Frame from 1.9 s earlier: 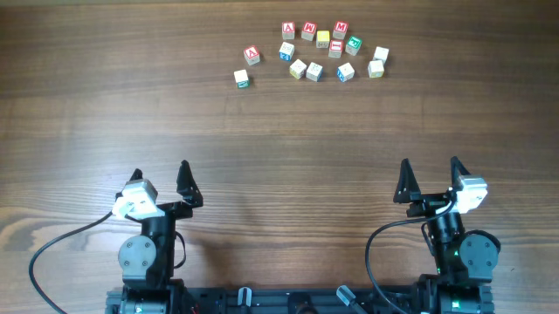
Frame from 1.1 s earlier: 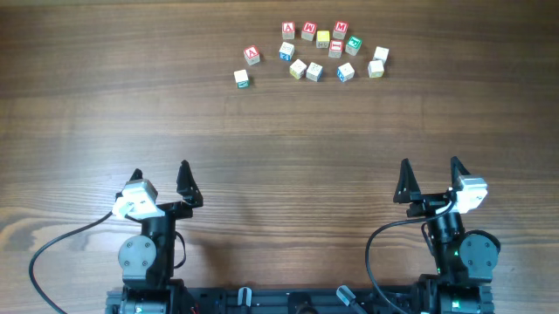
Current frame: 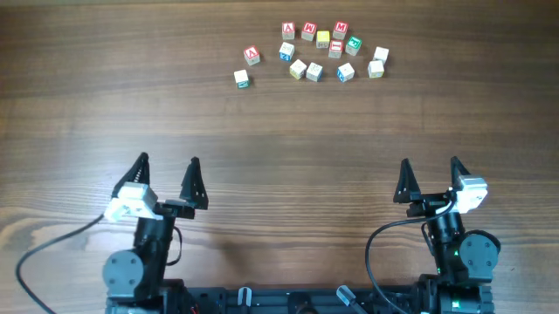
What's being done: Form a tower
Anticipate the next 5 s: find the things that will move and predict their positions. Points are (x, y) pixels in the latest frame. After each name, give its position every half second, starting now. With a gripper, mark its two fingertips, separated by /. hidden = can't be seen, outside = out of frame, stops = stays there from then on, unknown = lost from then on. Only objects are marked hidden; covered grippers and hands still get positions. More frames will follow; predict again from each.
robot's left gripper: (146, 154)/(194, 158) outside (237, 37)/(273, 28) (236, 50)/(260, 41) (241, 53)/(257, 48) (240, 23)/(250, 21) (294, 101)/(304, 102) (299, 125)/(308, 124) (291, 116)/(300, 115) (292, 118)/(303, 117) (291, 119)/(306, 118)

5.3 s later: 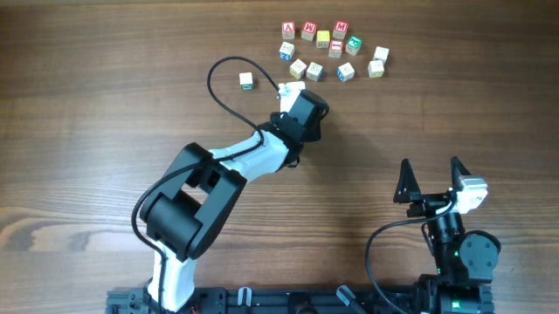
robot's left gripper: (287, 119)/(311, 117) (234, 120)/(281, 121) (146, 192)/(203, 193) stops
robot's right gripper: (405, 160)/(450, 158) (405, 160)/(450, 158) (405, 160)/(450, 158) (390, 167)/(409, 165) (381, 155)/(395, 159) (385, 64)/(404, 94) (337, 49)/(358, 77) (336, 64)/(348, 81) (338, 79)/(350, 82) (345, 80)/(355, 78) (318, 98)/(343, 90)

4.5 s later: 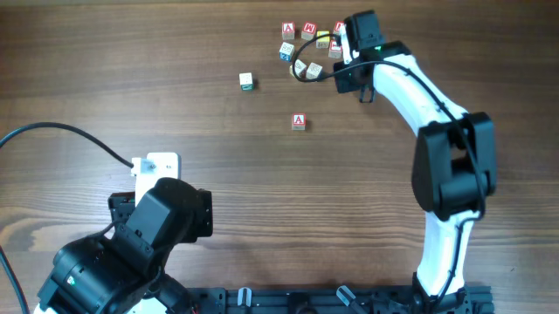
blue letter D block: hidden hidden (313, 119) (313, 119) hidden hidden hidden hidden (295, 117) stops
robot's right gripper: (343, 79)/(353, 76) (317, 97)/(343, 91) (309, 121)/(334, 113) (308, 125)/(331, 116) (312, 121)/(330, 114) (316, 114)/(326, 112) (289, 118)/(300, 117) (290, 120)/(302, 118) (276, 120)/(313, 113) (298, 36)/(339, 42) (309, 32)/(341, 43)

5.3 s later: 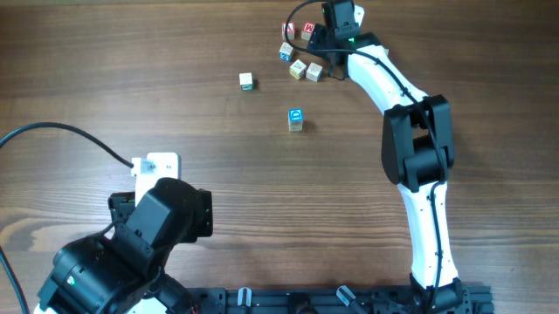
robot's right gripper: (317, 40)/(345, 49) (333, 48)/(345, 51) (339, 27)/(352, 29) (290, 104)/(303, 103) (286, 107)/(298, 104) (287, 109)/(300, 107) (276, 111)/(312, 105) (280, 114)/(309, 109) (285, 117)/(306, 114) stops

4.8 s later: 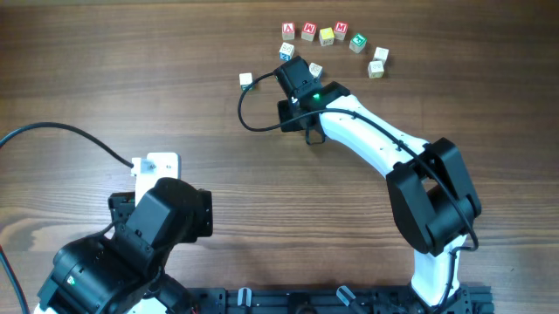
robot's right gripper: (288, 117)/(302, 114) (288, 117)/(303, 114) (282, 118)/(308, 113) (278, 123)/(315, 117) (276, 122)/(310, 100) (297, 107)/(311, 70) (277, 64)/(283, 10) outside (297, 126)/(282, 85) (301, 127)/(288, 92) (302, 129)/(292, 98)

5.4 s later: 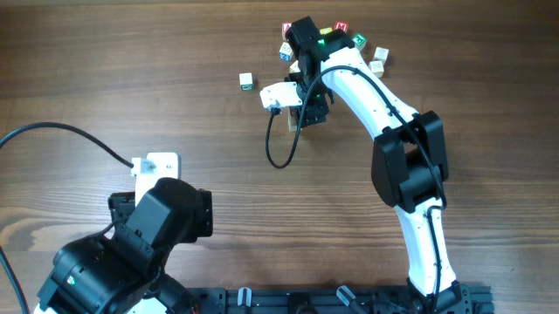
robot's right gripper: (301, 126)/(293, 100) (300, 124)/(293, 102) (300, 123)/(293, 102) (300, 125)/(293, 101) (300, 126)/(293, 100) (284, 127)/(279, 89) (354, 55)/(356, 56) (316, 116)/(316, 116) (304, 121)/(304, 121) (302, 123)/(302, 123) (301, 124)/(301, 124)

